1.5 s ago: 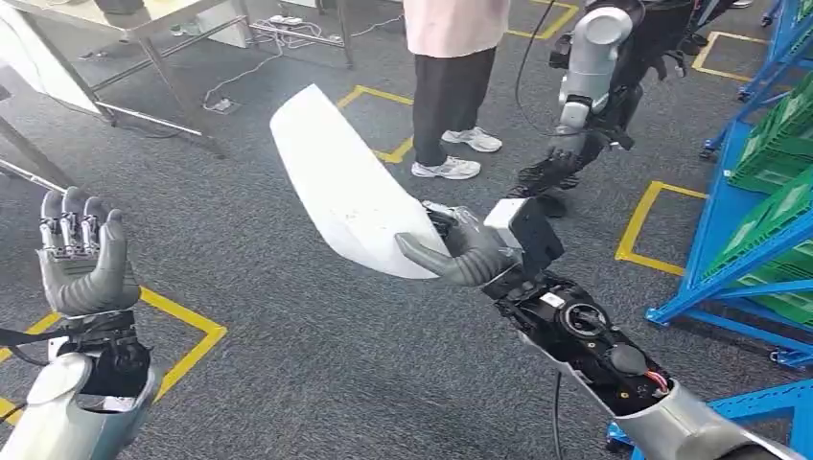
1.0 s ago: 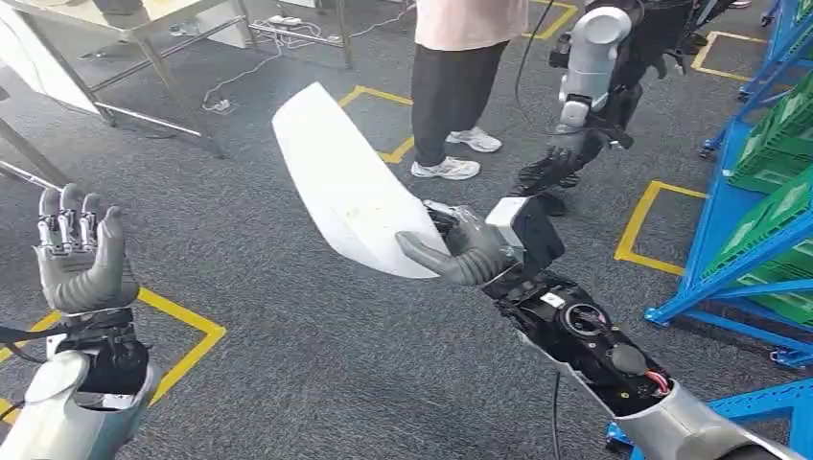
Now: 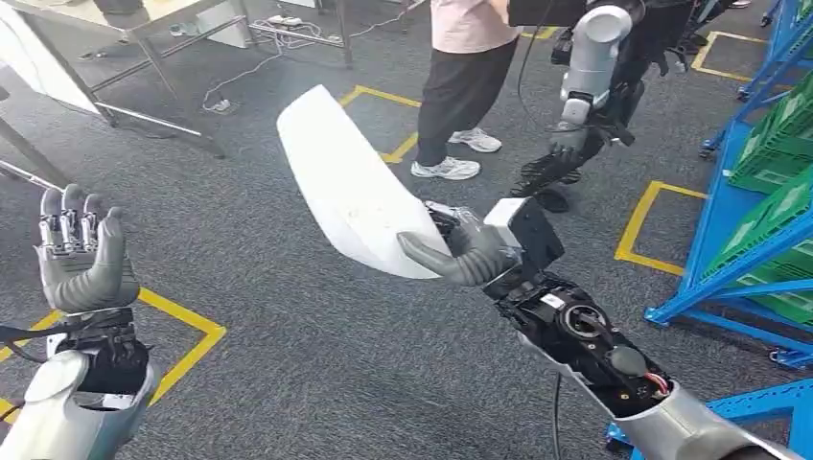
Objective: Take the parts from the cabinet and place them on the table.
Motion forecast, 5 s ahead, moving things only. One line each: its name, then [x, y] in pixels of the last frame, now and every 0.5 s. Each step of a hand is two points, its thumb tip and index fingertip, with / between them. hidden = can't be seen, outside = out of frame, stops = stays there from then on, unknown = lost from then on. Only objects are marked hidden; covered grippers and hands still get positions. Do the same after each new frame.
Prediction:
left robot hand: [116, 208]/[94, 194] [118, 207]/[96, 194] [120, 207]/[99, 193] [126, 205]/[105, 191] [100, 213]/[79, 201] [119, 210]/[98, 196] [113, 211]/[91, 197] [107, 211]/[84, 198] [122, 208]/[100, 196] stops

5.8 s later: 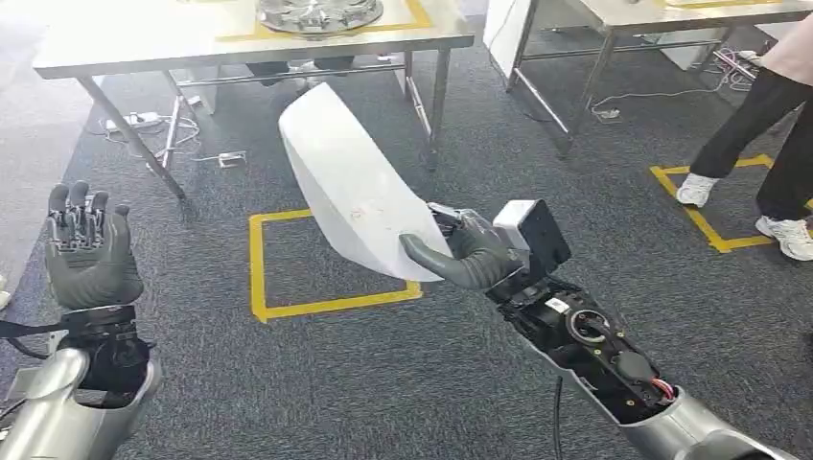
left robot hand: [122, 207]/[100, 192] [124, 208]/[103, 194] [125, 208]/[105, 194] [122, 209]/[101, 195] [109, 209]/[88, 195] [122, 207]/[100, 193] [129, 210]/[109, 196] [130, 209]/[109, 195] [132, 207]/[111, 193] [142, 203]/[123, 189] [128, 207]/[108, 193]

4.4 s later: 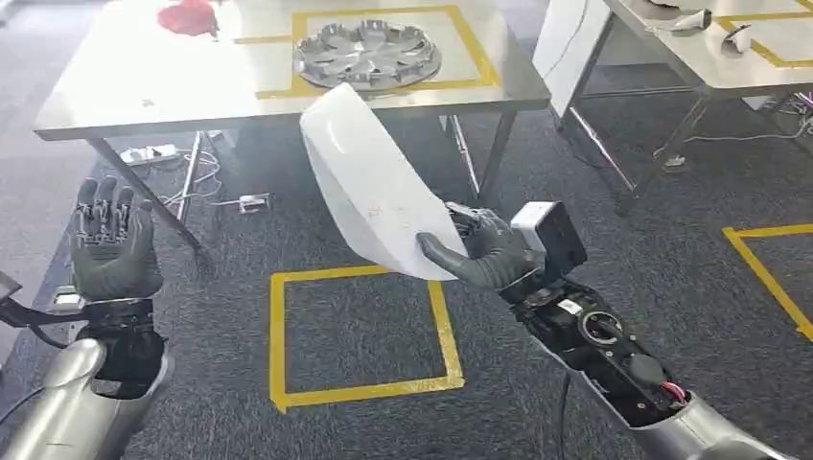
white curved mirror cover: [377, 191] [362, 188] [367, 187] [365, 189] [361, 191] [364, 194] [367, 195] [359, 188] [362, 186] [367, 189] [372, 191]
left robot hand: [145, 202]/[126, 188] [131, 206]/[111, 192] [131, 207]/[110, 193] [130, 209]/[109, 195] [127, 210]/[107, 196] [131, 211]/[113, 198] [136, 213]/[118, 199] [130, 209]/[110, 194] [131, 204]/[111, 190] [138, 202]/[118, 189] [145, 201]/[126, 188]
right robot hand: [418, 235]/[433, 202] [403, 234]/[418, 200] [405, 233]/[420, 200] [405, 233]/[419, 200] [402, 235]/[417, 202] [405, 238]/[420, 205] [408, 241]/[423, 206] [400, 235]/[416, 201] [401, 234]/[417, 200] [406, 236]/[423, 202] [412, 237]/[429, 204]

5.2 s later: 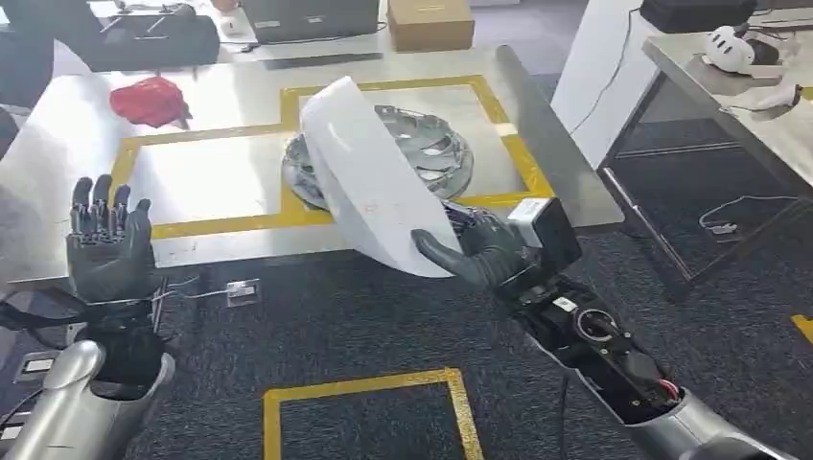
white curved mirror cover: [373, 186] [373, 186] [366, 185] [365, 184] [386, 180] [367, 184] [371, 184] [368, 185] [365, 185] [354, 188] [338, 188]
left robot hand: [144, 200]/[123, 187] [147, 200]/[126, 187] [141, 201]/[121, 188] [141, 200]/[121, 186] [156, 193]/[137, 178] [144, 201]/[123, 186] stops
right robot hand: [413, 233]/[429, 200] [414, 233]/[430, 200] [408, 231]/[424, 198] [406, 230]/[422, 197] [426, 226]/[441, 194] [408, 230]/[423, 196] [412, 229]/[427, 196] [408, 229]/[423, 197] [404, 230]/[419, 198] [396, 233]/[410, 200] [386, 234]/[398, 199]

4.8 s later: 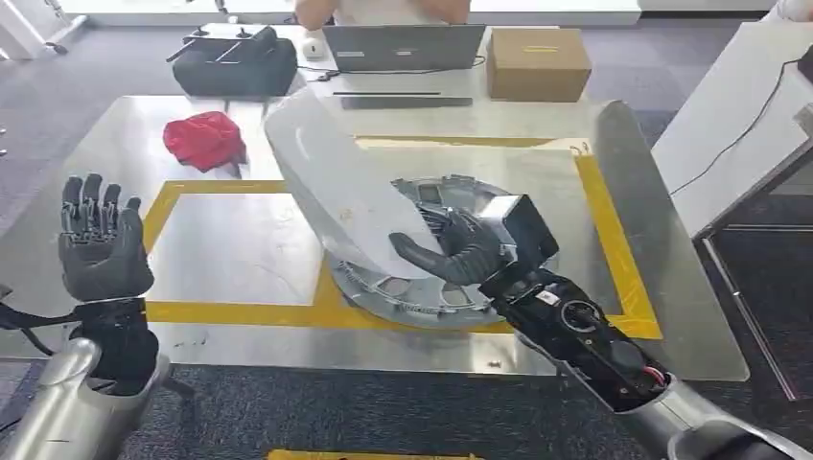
white curved mirror cover: [344, 191] [328, 184] [305, 183] [272, 189] [263, 182] [267, 183] [277, 196] [292, 206] [310, 197] [328, 215] [336, 231]
left robot hand: [135, 198]/[114, 186] [153, 190]/[133, 177] [165, 185]/[145, 171] [166, 184]/[147, 170] [164, 182]/[144, 168] [174, 176]/[154, 162] [184, 175]/[165, 160] [196, 174]/[177, 160] [217, 173]/[199, 159] [224, 174]/[206, 160] [222, 179]/[204, 165]
right robot hand: [390, 236]/[403, 202] [380, 231]/[392, 196] [361, 229]/[372, 193] [329, 233]/[340, 197] [316, 220]/[327, 188] [310, 215]/[321, 185] [311, 222]/[322, 193] [318, 227]/[328, 199] [334, 219]/[340, 190] [332, 211]/[344, 182] [339, 197]/[346, 174]

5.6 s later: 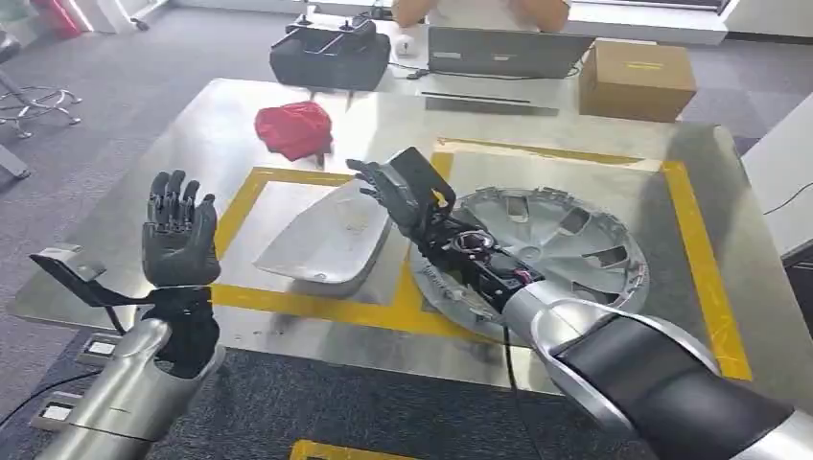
white curved mirror cover: [329, 235] [328, 237] [330, 239] [333, 241] [335, 242] [338, 244] [292, 254] [284, 260] [277, 264] [274, 268] [281, 268]
left robot hand: [210, 194]/[193, 180] [169, 206]/[165, 188] [100, 220]/[124, 188] [98, 216]/[124, 184] [95, 213]/[123, 180] [93, 210]/[122, 175] [74, 214]/[104, 178] [72, 216]/[101, 180] [80, 215]/[108, 180] [77, 217]/[106, 182] [95, 212]/[123, 178]
right robot hand: [372, 166]/[347, 161] [406, 173]/[364, 169] [437, 187]/[377, 172] [445, 194]/[383, 177] [454, 201]/[388, 183] [462, 208]/[394, 188] [450, 208]/[382, 188] [449, 210]/[380, 190] [455, 210]/[386, 191] [452, 209]/[383, 190] [465, 208]/[396, 188]

